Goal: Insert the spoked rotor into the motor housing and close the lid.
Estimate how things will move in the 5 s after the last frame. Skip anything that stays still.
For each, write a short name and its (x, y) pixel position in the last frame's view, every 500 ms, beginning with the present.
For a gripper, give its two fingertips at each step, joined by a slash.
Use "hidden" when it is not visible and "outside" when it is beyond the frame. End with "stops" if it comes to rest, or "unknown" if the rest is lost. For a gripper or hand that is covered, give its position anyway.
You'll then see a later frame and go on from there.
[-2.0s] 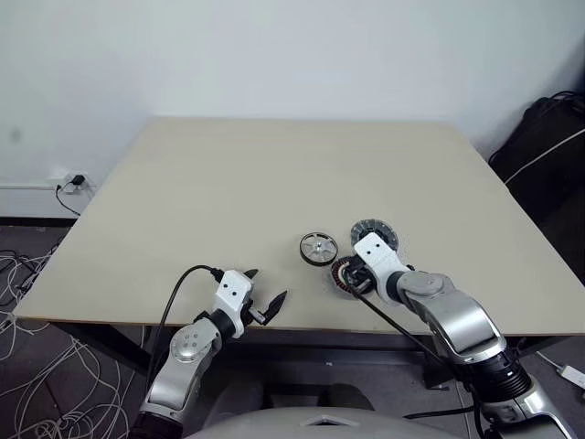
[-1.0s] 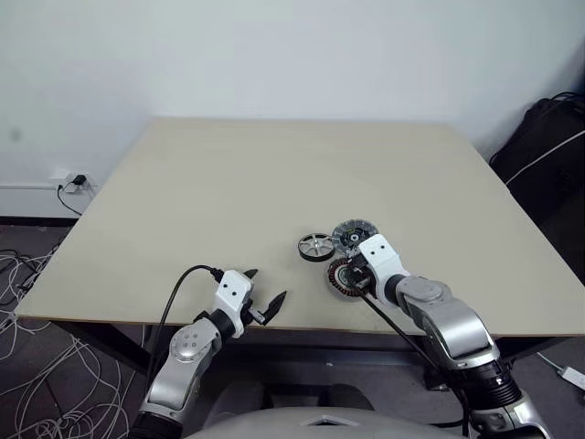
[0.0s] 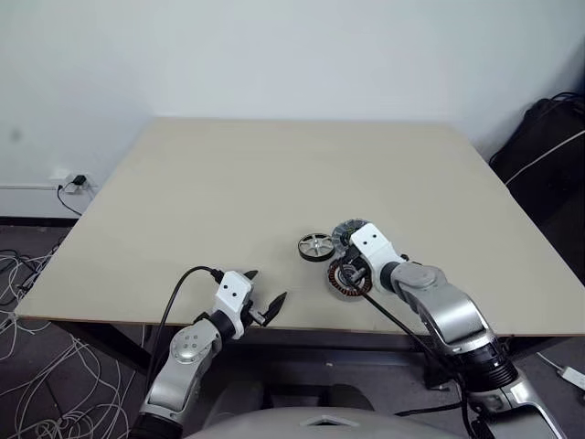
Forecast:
left gripper: (259, 270)/(287, 292) (259, 270)/(287, 292) (259, 270)/(287, 292) (260, 270)/(288, 292) (260, 269)/(288, 291) (260, 268)/(288, 290) (259, 269)/(288, 291) (259, 271)/(287, 292) (259, 258)/(288, 275) (269, 245)/(297, 252) (276, 255)/(295, 246)
right gripper: (339, 268)/(351, 253) (334, 272)/(347, 256) (333, 276)/(347, 260) (333, 278)/(348, 262) (339, 280)/(353, 264) (337, 277)/(352, 262) (334, 278)/(350, 261) (338, 276)/(352, 261) (340, 276)/(354, 261) (343, 279)/(356, 265) (346, 281)/(360, 269)

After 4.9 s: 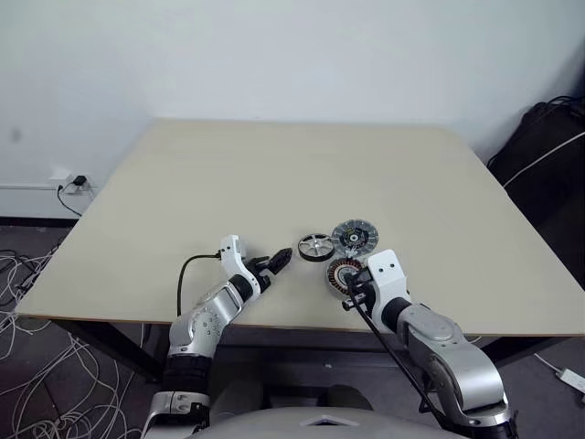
left gripper: (271, 257)/(292, 248) (298, 249)/(308, 237) (309, 249)/(321, 236) (309, 247)/(321, 230) (293, 231)/(304, 214) (301, 245)/(307, 234) (311, 254)/(319, 241) (315, 255)/(323, 244) (316, 254)/(325, 241) (318, 252)/(328, 237) (318, 254)/(325, 243)
right gripper: (346, 281)/(359, 269) (347, 281)/(362, 269) (352, 283)/(366, 271) (354, 284)/(367, 273) stops

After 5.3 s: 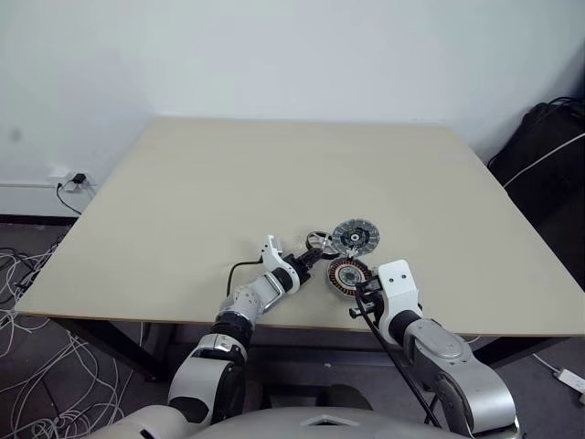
spoked rotor: (324, 246) (314, 229) (300, 208) (314, 214) (352, 244) (361, 250) (358, 259) (355, 267) (352, 271) (347, 272) (338, 273)
left gripper: (316, 256)/(322, 250) (305, 242)/(308, 236) (290, 225)/(293, 218) (301, 232)/(304, 225) (337, 257)/(340, 252) (346, 261)/(350, 255) (345, 269)/(348, 262) (341, 275)/(344, 269) (338, 280)/(344, 272) (335, 278)/(346, 263) (323, 277)/(333, 264)
right gripper: (355, 288)/(368, 276) (352, 290)/(366, 278) (349, 292)/(363, 280) (348, 298)/(362, 286) (350, 305)/(364, 295) (350, 308)/(363, 297) (349, 308)/(363, 297) (349, 308)/(363, 297) (349, 308)/(363, 297) (349, 307)/(362, 296) (347, 304)/(361, 293)

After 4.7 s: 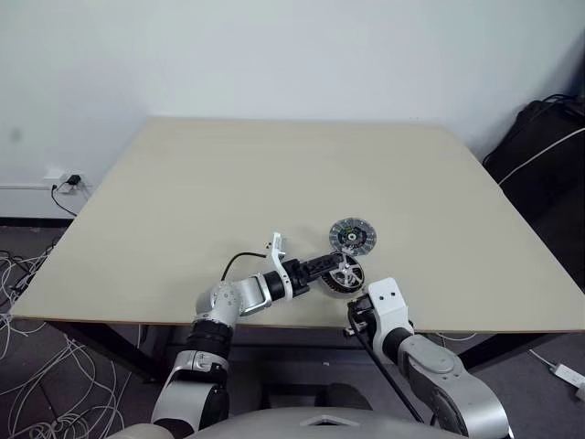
spoked rotor: (343, 272) (335, 273) (334, 273) (335, 273) (335, 274) (337, 274) (339, 274) (345, 275) (344, 279) (332, 280) (325, 276)
motor housing with copper coils: (341, 276) (335, 276) (334, 276) (335, 276) (335, 277) (337, 277) (339, 277) (345, 278) (344, 281) (332, 282) (325, 279)
round gray motor lid: (353, 237) (349, 238) (348, 238) (350, 238) (349, 239) (354, 239) (362, 242) (373, 247) (380, 259) (372, 264) (366, 262)
left gripper: (331, 273)/(342, 257) (318, 279)/(326, 269) (289, 250)/(307, 261) (287, 268)/(292, 270) (295, 269)/(299, 271) (300, 270)/(303, 272) (303, 271)/(306, 273) (304, 272)/(308, 273) (304, 273)/(307, 275) (300, 274)/(304, 276) (294, 273)/(297, 275)
right gripper: (348, 305)/(362, 294) (346, 303)/(360, 292) (339, 283)/(353, 269) (323, 276)/(337, 262) (341, 276)/(349, 263) (338, 306)/(352, 275) (338, 298)/(350, 267) (341, 294)/(354, 263) (332, 293)/(350, 266) (314, 287)/(335, 264) (306, 277)/(327, 257)

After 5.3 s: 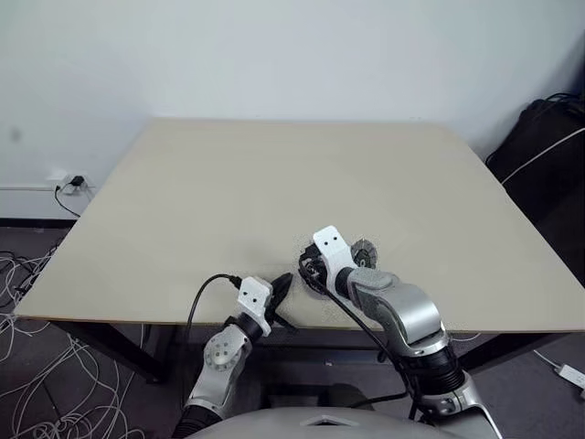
round gray motor lid: (362, 262) (361, 262) (360, 262) (354, 263) (328, 267) (327, 269) (326, 270) (325, 272) (325, 274) stops
left gripper: (290, 273)/(293, 274) (278, 275)/(282, 277) (277, 278)/(281, 280) (280, 274)/(283, 276) (275, 274)/(279, 276) stops
right gripper: (301, 272)/(322, 253) (355, 271)/(391, 262) (401, 276)/(452, 277) (360, 275)/(404, 271) (324, 281)/(354, 263) (319, 276)/(347, 257) (314, 271)/(341, 250) (310, 269)/(335, 248) (313, 277)/(337, 256) (315, 277)/(337, 259) (317, 278)/(339, 260)

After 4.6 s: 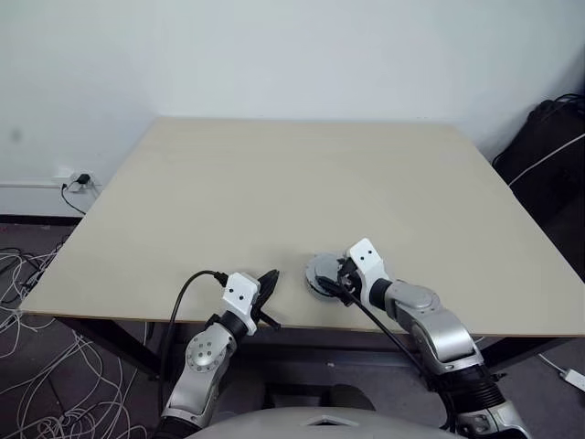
left gripper: (276, 269)/(280, 271) (275, 273)/(279, 275) (275, 274)/(279, 276) (275, 273)/(279, 275) (295, 268)/(298, 270) (319, 261)/(321, 264) (331, 260)/(333, 263) stops
right gripper: (315, 276)/(337, 259) (318, 279)/(340, 261) (320, 281)/(342, 262) (320, 282)/(341, 262) (319, 282)/(340, 262) (318, 282)/(339, 262) (318, 282)/(339, 262) (324, 285)/(347, 264) (342, 295)/(369, 276) (338, 287)/(367, 284) (327, 273)/(341, 280)

